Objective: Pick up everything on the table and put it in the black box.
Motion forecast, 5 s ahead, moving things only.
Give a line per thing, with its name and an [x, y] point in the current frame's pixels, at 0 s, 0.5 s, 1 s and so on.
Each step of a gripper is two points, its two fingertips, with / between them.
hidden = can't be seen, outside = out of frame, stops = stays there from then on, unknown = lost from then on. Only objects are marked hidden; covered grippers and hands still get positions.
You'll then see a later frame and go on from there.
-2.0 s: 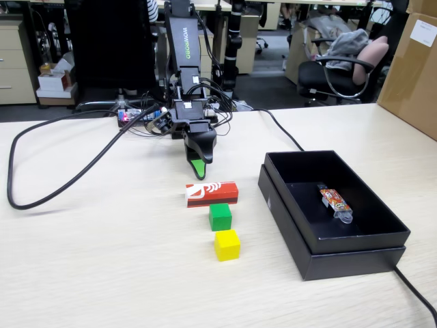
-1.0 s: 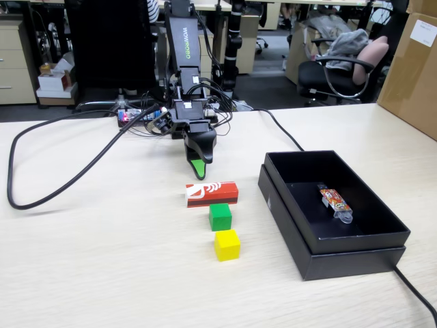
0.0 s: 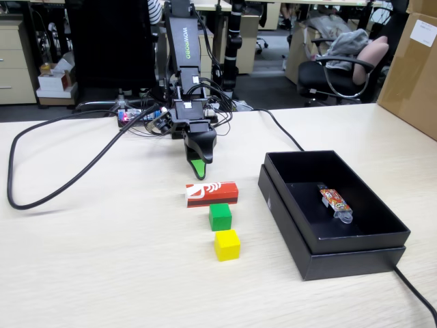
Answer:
red and white carton: [212, 194] [212, 194] [212, 194] [212, 194] [211, 194] [211, 191] [210, 189] [212, 182] [241, 157] [306, 147] [312, 158]
black robot gripper: [201, 179]/[208, 163] [201, 179]/[208, 162] [202, 172]/[209, 160] [206, 152]/[214, 158] [213, 167]/[217, 174] [212, 174]/[215, 183] [212, 182]/[213, 192] [214, 182]/[215, 193] [240, 157]/[246, 165] [302, 144]/[316, 153] [308, 156]/[321, 165]

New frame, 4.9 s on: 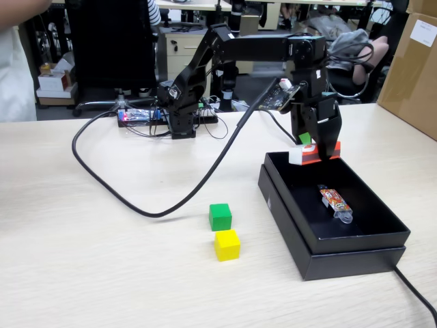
red and white carton: [315, 153] [300, 178] [298, 192] stops
green cube: [221, 217] [221, 217] [221, 217] [221, 217] [221, 217] [221, 217] [220, 214] [220, 207] [239, 172] [293, 152] [316, 152]
black robot gripper: [311, 150]/[325, 159] [295, 176]/[306, 186] [292, 159]/[317, 161] [234, 163]/[244, 172] [225, 188]/[232, 199] [218, 206]/[221, 219] [215, 211]/[217, 223] [214, 208]/[215, 220] [229, 177]/[236, 184] [283, 159]/[297, 163] [303, 153]/[321, 156]

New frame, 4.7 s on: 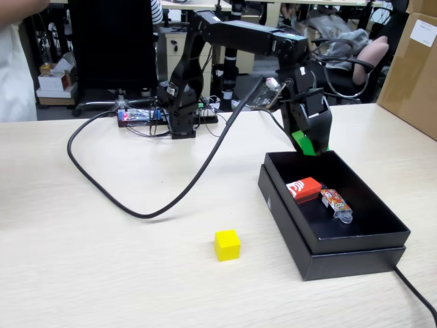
green cube: [315, 144] [317, 158] [318, 171] [320, 179] stops
yellow cube: [227, 245] [227, 245] [227, 245] [227, 245] [227, 245] [227, 245] [227, 243] [229, 232] [245, 193] [279, 148] [288, 159]
black robot gripper: [305, 152]/[322, 154] [302, 154]/[321, 156] [299, 156]/[320, 158] [284, 159]/[303, 161] [233, 186]/[243, 196] [225, 225]/[233, 240] [226, 239]/[229, 255] [226, 233]/[229, 248] [240, 195]/[248, 206] [270, 154]/[285, 158] [280, 164]/[296, 167]

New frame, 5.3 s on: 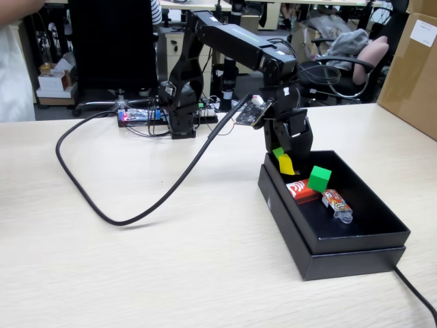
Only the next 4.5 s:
yellow cube: [292, 163] [293, 172] [294, 177] stops
black robot gripper: [283, 167]/[300, 172] [271, 160]/[291, 159] [239, 173]/[257, 171] [208, 189]/[219, 185] [200, 187]/[208, 175] [198, 185]/[207, 168] [198, 184]/[206, 165] stops

